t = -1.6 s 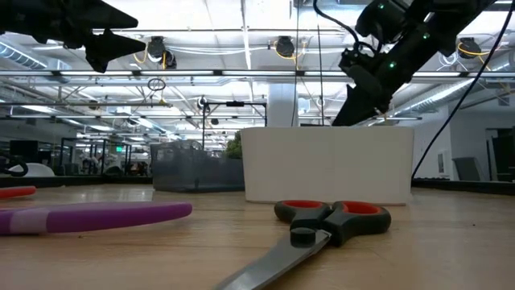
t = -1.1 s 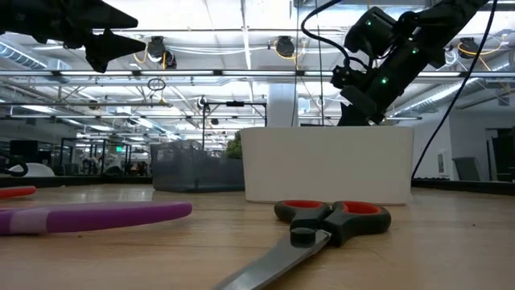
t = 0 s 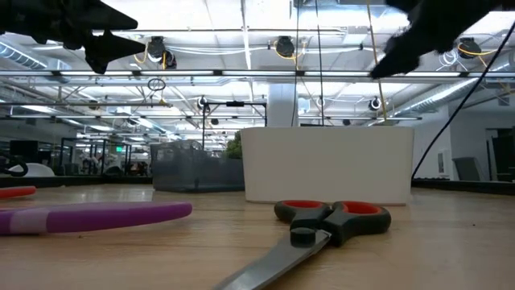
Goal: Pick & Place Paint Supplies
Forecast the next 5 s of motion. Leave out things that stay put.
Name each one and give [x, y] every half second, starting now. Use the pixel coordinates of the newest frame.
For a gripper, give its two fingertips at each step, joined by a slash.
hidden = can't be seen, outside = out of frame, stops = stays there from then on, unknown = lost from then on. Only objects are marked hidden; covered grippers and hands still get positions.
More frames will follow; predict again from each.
white plastic bin: [327, 165] [327, 165] [327, 165] [327, 165] [327, 165] [327, 165] [337, 165] [349, 165] stops
yellow-handled scissors: hidden hidden hidden hidden [497, 92] [405, 28] [365, 52] [345, 102] hidden hidden hidden
robot's left gripper: [146, 46]/[138, 23] [146, 46]/[138, 22] [146, 46]/[138, 22] [146, 46]/[138, 22] [146, 47]/[139, 22] [151, 44]/[144, 19] [151, 44]/[144, 20] [162, 43]/[156, 23] [165, 45]/[160, 25] stops
robot's right gripper: [365, 66]/[357, 77] outside outside outside [496, 151]/[495, 151] outside [299, 37]/[299, 38] [299, 89]/[299, 89] [298, 105]/[298, 105] [300, 91]/[298, 93] [404, 100]/[401, 102]

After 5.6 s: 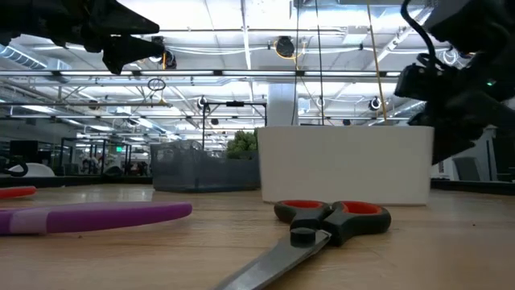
white plastic bin: [345, 165] [338, 165] [330, 165] [323, 164] stops
red-handled scissors: [8, 193] [8, 193] [8, 193] [8, 193] [6, 193] [5, 194] [5, 195] [3, 194] [39, 164] [159, 50] [217, 34]
robot's left gripper: [165, 47]/[159, 27] [164, 51]/[160, 27] [122, 107]/[109, 84] [39, 173]/[42, 160] outside/[7, 179] outside/[9, 185] [9, 209]/[27, 212] [19, 204]/[28, 204] [61, 175]/[62, 174] [178, 30]/[179, 26] outside
robot's right gripper: [407, 170]/[407, 170] [386, 164]/[386, 164] [381, 141]/[381, 141] [371, 104]/[371, 104] [372, 103]/[372, 103] [372, 110]/[372, 110] [372, 111]/[372, 111] [372, 111]/[372, 111] [372, 111]/[372, 111] [365, 100]/[365, 100] [341, 26]/[340, 30]

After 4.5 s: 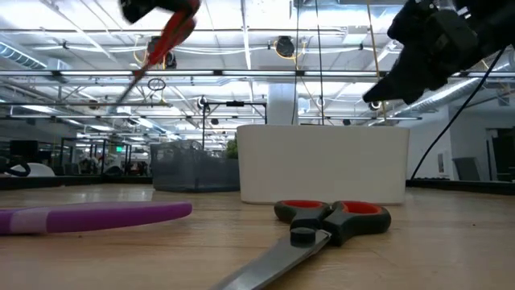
red-handled scissors: [159, 50] [217, 34] [275, 18] [300, 12] [303, 15] [307, 32] [309, 64] [310, 82] [295, 106] [277, 146] [282, 155]
robot's left gripper: [178, 30]/[179, 26] outside outside outside outside outside outside outside outside outside [238, 4]/outside
robot's right gripper: [365, 100]/[365, 100] [341, 26]/[340, 30] [308, 27]/[305, 40] [280, 52]/[281, 58] [285, 53]/[285, 54] [298, 57]/[298, 58] [320, 112]/[319, 113] [342, 142]/[341, 143] [343, 143]/[340, 145] [340, 135]/[336, 140] [329, 116]/[324, 125]

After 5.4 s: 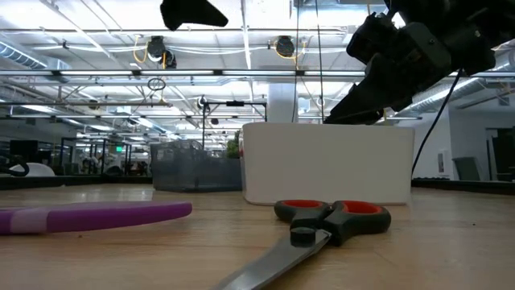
purple-handled scissors: [60, 219] [60, 219] [63, 218] [74, 205] [92, 182] [136, 49] [215, 8] [237, 2] [235, 2] stops
robot's left gripper: [229, 20]/outside [164, 106]/[89, 32] [120, 226]/[19, 183] [142, 222]/[112, 211] [125, 225]/[123, 224] outside outside outside outside stops
robot's right gripper: [327, 113]/[322, 122] [327, 112]/[322, 121] [323, 107]/[319, 116] [321, 101]/[316, 111] [316, 92]/[312, 102] [316, 91]/[311, 101] [301, 41]/[297, 54] [276, 22]/[274, 41] [231, 23]/[236, 35] [234, 29]/[237, 34] [235, 39]/[236, 39]

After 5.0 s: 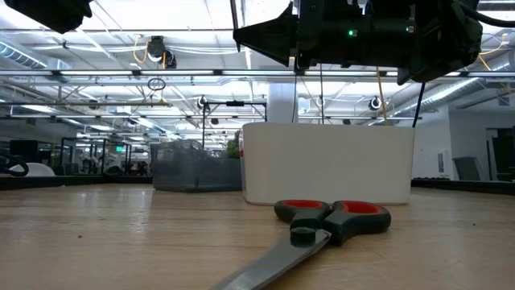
purple-handled scissors: [233, 2] [234, 2] [234, 2] [237, 6] [259, 25] [280, 44] [298, 64] [299, 95] [291, 143] hidden hidden
robot's right gripper: [235, 39]/[236, 39] [231, 33]/[237, 43] [231, 31]/[233, 35] [230, 43]/[230, 44] [258, 36]/[259, 37] [309, 59]/[309, 60] [349, 117]/[349, 117] [362, 137]/[361, 138] [360, 129]/[354, 132] [330, 90]/[327, 99] [269, 124]/[272, 128]

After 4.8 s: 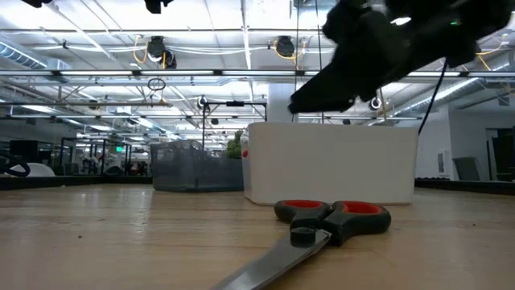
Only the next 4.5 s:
black and red scissors: [310, 238] [310, 238] [310, 238] [310, 238] [310, 238] [310, 238] [310, 238] [310, 238] [312, 238] [296, 223]
robot's right gripper: [297, 91]/[296, 101] [257, 147]/[260, 148] [258, 140]/[258, 140] [264, 104]/[264, 105] [276, 134]/[276, 134] [277, 140]/[276, 141] [281, 83]/[276, 94] [397, 128]/[342, 134] [419, 223]/[359, 208] [411, 234]/[380, 225]

